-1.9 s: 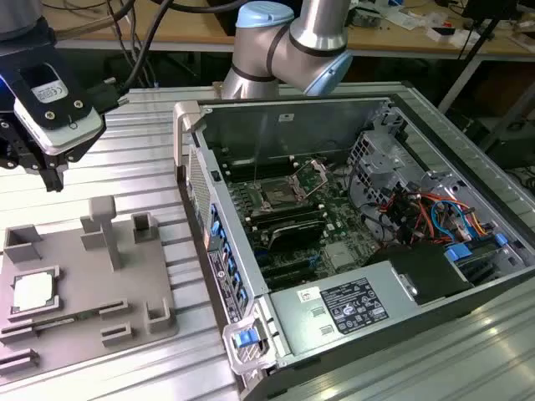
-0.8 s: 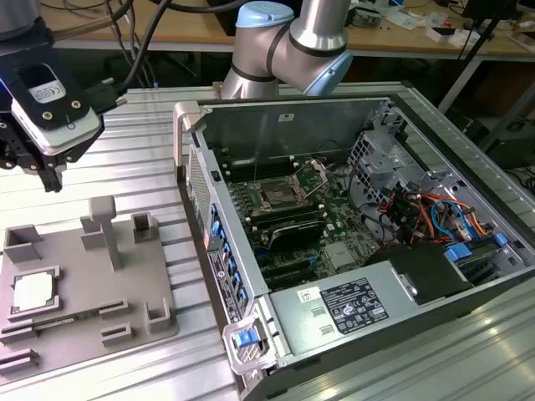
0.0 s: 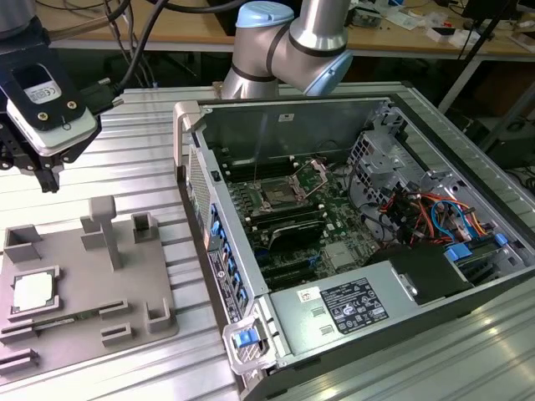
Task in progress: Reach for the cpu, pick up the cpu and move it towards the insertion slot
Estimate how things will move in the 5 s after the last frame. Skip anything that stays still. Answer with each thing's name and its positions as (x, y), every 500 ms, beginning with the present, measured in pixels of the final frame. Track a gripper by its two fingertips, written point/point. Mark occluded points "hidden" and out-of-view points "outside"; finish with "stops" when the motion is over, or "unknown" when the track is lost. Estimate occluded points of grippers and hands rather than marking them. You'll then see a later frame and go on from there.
gripper: (56, 197)/(55, 197) (56, 197)/(55, 197) (55, 197)/(55, 197) (52, 197)/(51, 197) (48, 198)/(48, 198) (45, 198)/(44, 198) (44, 198)/(43, 198) (42, 199)/(42, 199) (38, 199)/(38, 199) (34, 200)/(34, 200) (32, 200)/(31, 200)

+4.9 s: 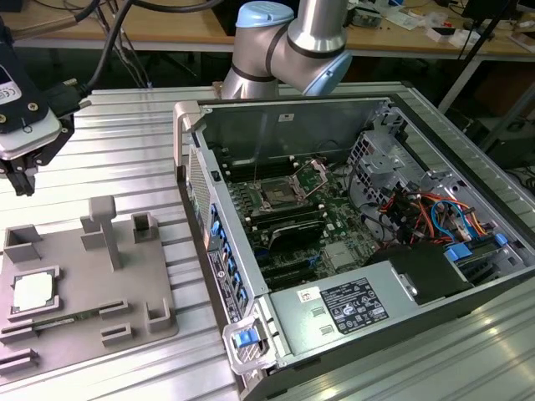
gripper: (32, 200)/(32, 200) (31, 200)/(31, 200) (31, 200)/(30, 201) (28, 201)/(28, 201) (24, 202)/(23, 202) (3, 206)/(3, 207) outside (10, 211)/outside (11, 221)/outside (12, 232)/outside (9, 235)/outside

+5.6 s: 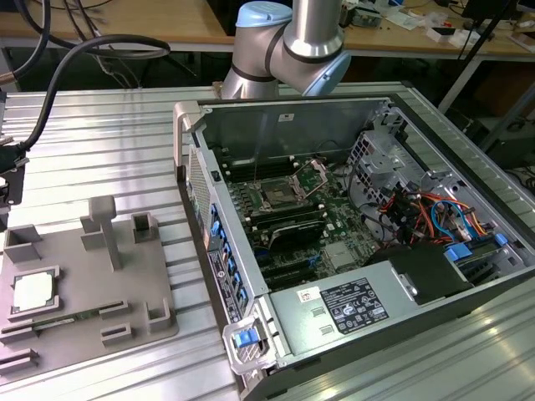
gripper: (9, 235)/outside (9, 235)/outside (12, 238)/outside (15, 240)/outside (19, 254)/outside (22, 260)/outside (28, 261)/outside (30, 265)/outside (35, 270)/outside (40, 274)/outside (51, 279)/outside

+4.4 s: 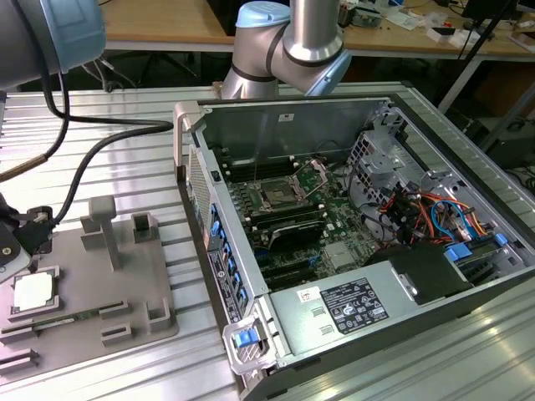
gripper: (39, 273)/outside (49, 278)/outside (56, 283)/outside (61, 288)/(5, 300) (61, 288)/(5, 300) (61, 288)/(5, 300) (61, 288)/(5, 300) (63, 288)/(7, 301) (64, 288)/(10, 301) (65, 288)/(11, 302) (67, 291)/(14, 304)

